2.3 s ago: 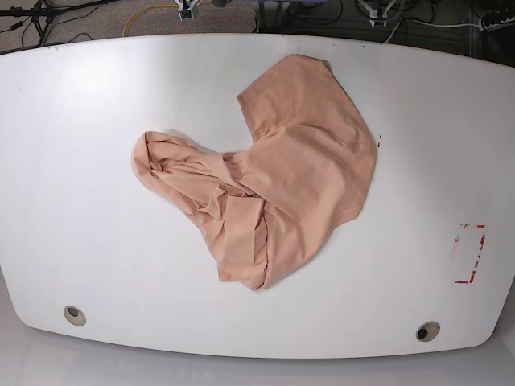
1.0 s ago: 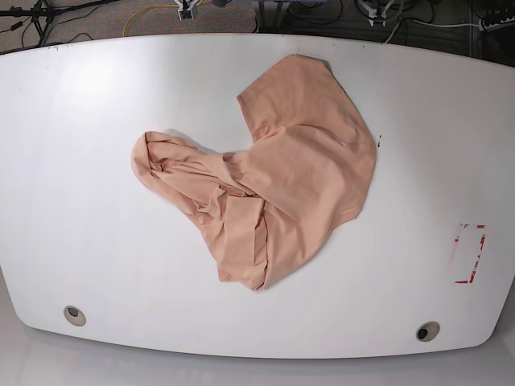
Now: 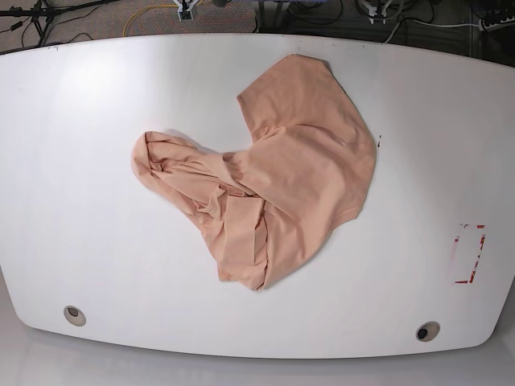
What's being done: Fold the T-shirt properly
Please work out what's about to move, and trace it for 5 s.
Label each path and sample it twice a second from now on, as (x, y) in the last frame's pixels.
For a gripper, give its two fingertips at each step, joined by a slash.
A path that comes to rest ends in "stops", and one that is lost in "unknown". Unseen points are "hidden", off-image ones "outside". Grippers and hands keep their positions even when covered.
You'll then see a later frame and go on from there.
robot's left gripper: (368, 1)/(362, 1) (368, 0)/outside outside outside outside outside outside (392, 3)/(385, 2) outside outside outside
robot's right gripper: outside outside outside outside outside outside outside (193, 1)/(187, 1) outside outside outside

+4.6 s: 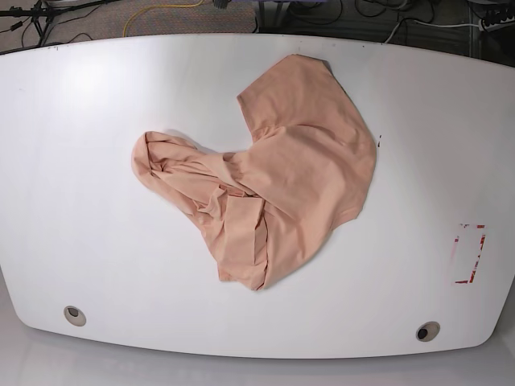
robot's left gripper: outside outside (425, 6)/(417, 6) (425, 24)/(417, 24) (431, 54)/(423, 54) (440, 89)/(417, 89) (442, 124)/(411, 125) (428, 171)/(398, 171) (407, 191)/(379, 190) (398, 201)/(371, 201) (380, 197)/(355, 195)
robot's right gripper: outside outside outside (175, 8)/(168, 9) (173, 43)/(166, 44) (173, 72)/(166, 73) (179, 91)/(158, 94) (187, 97)/(152, 102) stops

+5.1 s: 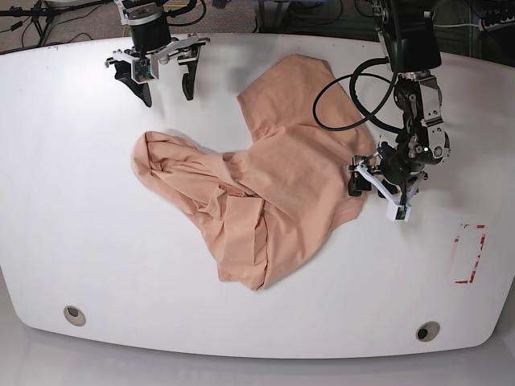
peach T-shirt: (272, 172) (270, 172) (268, 171) (267, 169) (271, 167) (276, 165) (280, 164) (282, 165) (285, 176) (274, 216) (267, 280)
robot's left gripper: (379, 198)/(354, 197) (352, 198)/(328, 192) (337, 193)/(335, 193) (343, 191)/(342, 191) (357, 186)/(356, 185) (357, 185)/(356, 185) (357, 185)/(356, 185) (365, 192)/(364, 192) (386, 215)/(385, 214) (402, 272)/(401, 272) (451, 339)/(449, 339)
robot's right gripper: (186, 100)/(151, 105) (186, 100)/(151, 105) (185, 101)/(150, 106) (183, 129)/(149, 133) (164, 158)/(129, 160) (159, 155)/(127, 155) (151, 157)/(140, 158) (141, 163)/(140, 163) (128, 180)/(127, 181) (104, 238)/(103, 239) (69, 312)/(68, 312)

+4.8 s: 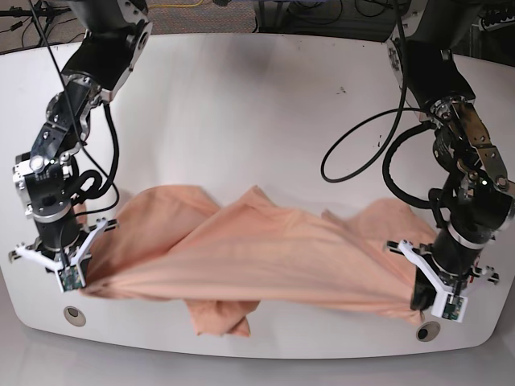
peach T-shirt: (257, 254) (280, 319) (282, 321) (284, 307) (281, 231) (258, 185) (258, 163) (258, 151) (259, 147) stops
robot's left gripper: (420, 313)/(418, 312) (495, 369)/(493, 369) outside (494, 351)/(493, 351) (467, 244)/(466, 244) (445, 164)/(444, 164) (449, 133)/(448, 133) (450, 116)/(449, 116) stops
robot's right gripper: (82, 282)/(80, 283) (61, 349)/(60, 350) outside (57, 354)/(55, 355) (79, 240)/(78, 240) (111, 150)/(110, 151) (129, 109)/(128, 109) (134, 87)/(133, 87) (135, 81)/(134, 82) (151, 79)/(125, 85) (146, 110)/(119, 116)

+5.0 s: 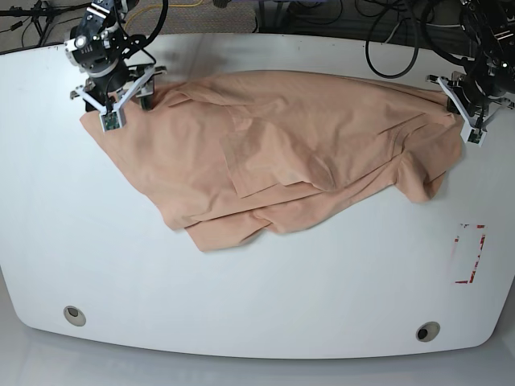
peach T-shirt: (261, 147) (263, 146) (265, 146) (266, 146) (268, 146) (269, 146) (271, 145) (273, 147) (266, 175) (288, 230) (307, 296)
robot's left gripper: (453, 117)/(452, 117) (456, 119)/(455, 119) (456, 119)/(455, 119) (457, 123)/(456, 123) (458, 124)/(457, 124) (458, 124)/(457, 124) (459, 127)/(458, 126) (458, 157)/(457, 157) (467, 204)/(466, 203) (467, 279)/(466, 279) (510, 358)/(509, 358)
robot's right gripper: (146, 110)/(119, 116) (113, 155)/(86, 158) (115, 137)/(90, 138) (110, 133)/(86, 132) (120, 128)/(97, 127) (129, 131)/(119, 131) (125, 125)/(124, 125) (112, 123)/(111, 123) (86, 164)/(85, 164) (65, 237)/(64, 238) (43, 324)/(41, 325)

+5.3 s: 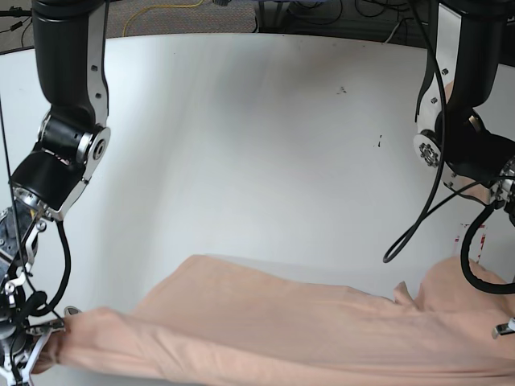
peach T-shirt: (299, 330) (240, 298) (181, 266) (151, 257) (138, 253) (136, 252) (135, 252) (133, 250) (132, 248) (130, 246) (127, 242)
robot's left gripper: outside outside outside (500, 297)/(499, 297) (447, 275)/(440, 275) (357, 259)/(339, 255) (290, 244)/(267, 236) (283, 245)/(260, 239) (320, 246)/(297, 239) (360, 241)/(336, 232) (419, 229)/(396, 224)
robot's right gripper: (24, 362)/(23, 362) outside (7, 376)/(5, 377) (44, 268)/(43, 268) (52, 250)/(50, 251) (57, 242)/(55, 242) (70, 230)/(69, 230) (69, 211)/(66, 211) (46, 188)/(24, 190) (134, 219)/(111, 225) (205, 214)/(186, 223)

